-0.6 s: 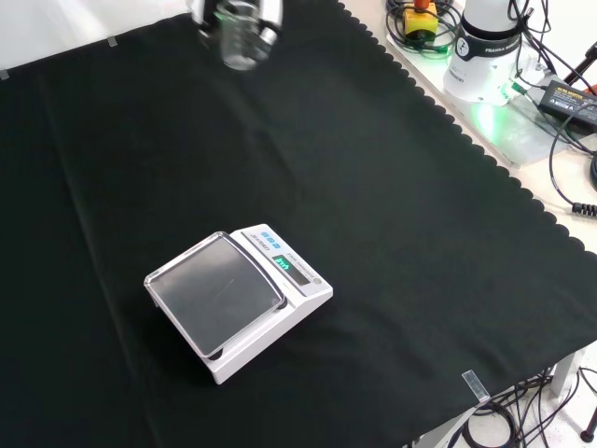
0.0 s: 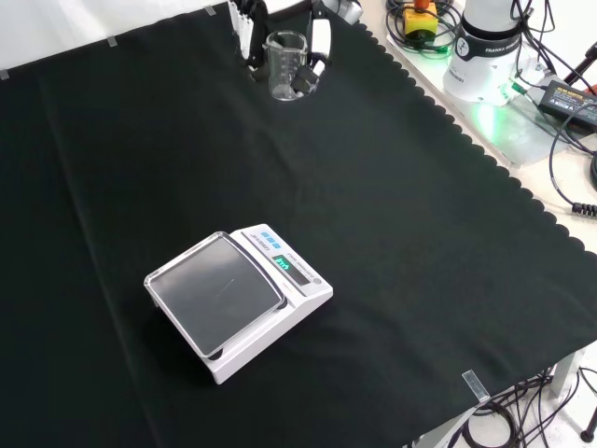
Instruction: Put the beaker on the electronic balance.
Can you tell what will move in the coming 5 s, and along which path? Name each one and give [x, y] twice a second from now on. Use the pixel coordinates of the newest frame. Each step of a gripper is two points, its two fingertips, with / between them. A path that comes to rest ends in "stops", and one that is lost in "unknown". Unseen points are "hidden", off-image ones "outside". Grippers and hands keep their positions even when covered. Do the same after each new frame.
clear glass beaker: [286, 65] [280, 104] [273, 143] [252, 180] [222, 216] [205, 240] [206, 246] [208, 255] [214, 257] [215, 273] [219, 278]
black and white robot gripper: [261, 74]/[302, 86] [255, 114]/[296, 126] [249, 155]/[291, 167] [229, 194]/[270, 205] [201, 233]/[241, 243] [185, 258]/[224, 267] [188, 264]/[226, 272] [189, 271]/[226, 280] [196, 273]/[232, 281] [196, 288]/[232, 296] [201, 298]/[238, 305]

